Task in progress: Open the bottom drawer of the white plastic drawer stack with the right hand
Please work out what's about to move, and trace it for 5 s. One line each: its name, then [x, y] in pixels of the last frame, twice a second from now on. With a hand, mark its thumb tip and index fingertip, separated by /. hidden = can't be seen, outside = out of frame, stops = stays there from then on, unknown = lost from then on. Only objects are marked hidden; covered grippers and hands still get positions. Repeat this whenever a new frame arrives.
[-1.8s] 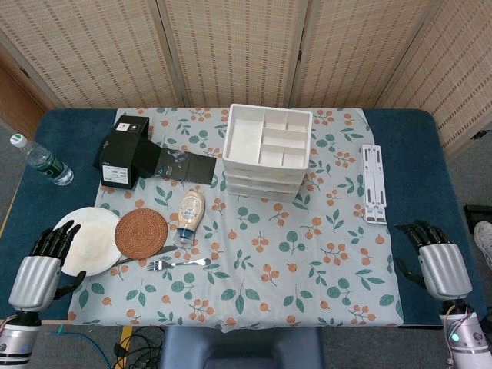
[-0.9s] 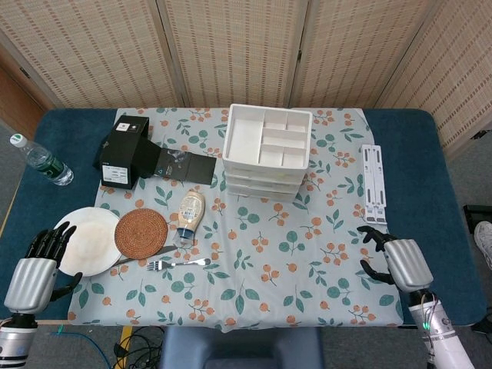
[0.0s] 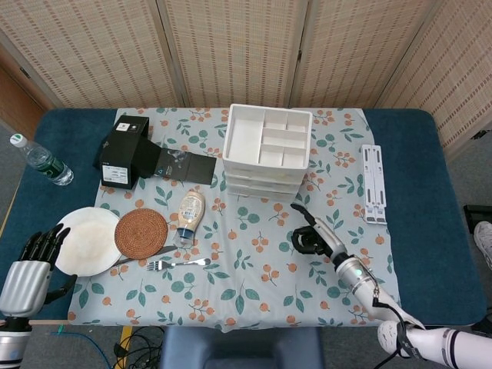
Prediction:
left robot hand: [75, 275]/[69, 228] [73, 276]/[65, 228] [69, 275]/[62, 228] [67, 274]/[59, 227] [67, 274]/[60, 227] [68, 275]/[61, 227] [69, 275]/[63, 228] [70, 275]/[64, 228] [71, 275]/[65, 228] [73, 275]/[67, 228] [75, 274]/[71, 227]
right robot hand: [295, 233]/[291, 204] [279, 220]/[278, 195] [265, 213]/[264, 190] [256, 209]/[255, 186] [253, 207]/[252, 185] [251, 206]/[250, 185] [251, 207]/[249, 186] [251, 213]/[248, 193] [254, 219]/[249, 200] [264, 228]/[255, 207] [280, 218]/[269, 197]

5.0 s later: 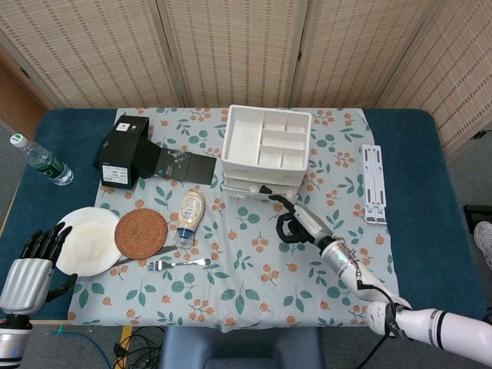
clear plastic drawer: [261, 180] [261, 180] [260, 184] [259, 192] [257, 204] [256, 209] stops
small black piece: [265, 190] [265, 190] [265, 196] [264, 204] [261, 218] [260, 223] stops
small round white piece: [254, 188] [254, 188] [254, 194] [253, 202] [250, 215] [250, 221] stops
left robot hand: [75, 274]/[71, 227] [74, 275]/[70, 227] [74, 275]/[70, 227] [75, 274]/[70, 227] [74, 275]/[69, 227] [74, 275]/[69, 228] [75, 275]/[70, 228] [72, 276]/[67, 229] [70, 277]/[63, 230] stops
right robot hand: [280, 218]/[269, 197] [283, 209]/[274, 188] [283, 212]/[273, 196] [282, 219]/[271, 208] [280, 233]/[267, 222] [284, 239]/[270, 220] [285, 234]/[268, 209] [278, 227]/[253, 199] [268, 221]/[241, 197] [261, 220]/[237, 201] [259, 222]/[240, 207]

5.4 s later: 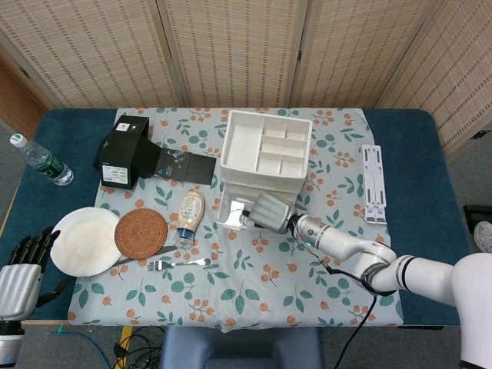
right robot hand: [258, 223]/[243, 212] [257, 223]/[242, 214] [257, 223]/[242, 215] [256, 222]/[240, 214] [252, 222]/[237, 214] [250, 221]/[237, 215] [250, 220]/[238, 215] [251, 217]/[240, 212] [258, 229]/[248, 224] [264, 250]/[255, 248] [264, 255]/[254, 257]

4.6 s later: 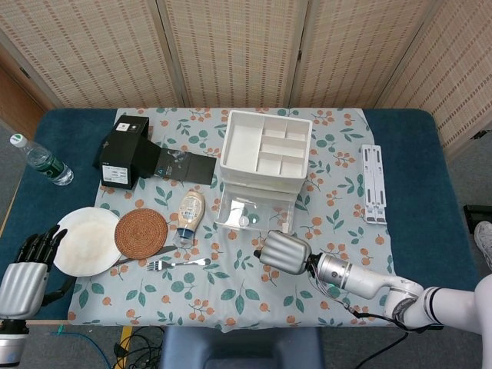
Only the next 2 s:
right robot hand: [264, 254]/[255, 253] [264, 255]/[254, 258] [268, 251]/[243, 251] [301, 251]/[279, 232] [374, 253]/[364, 212]

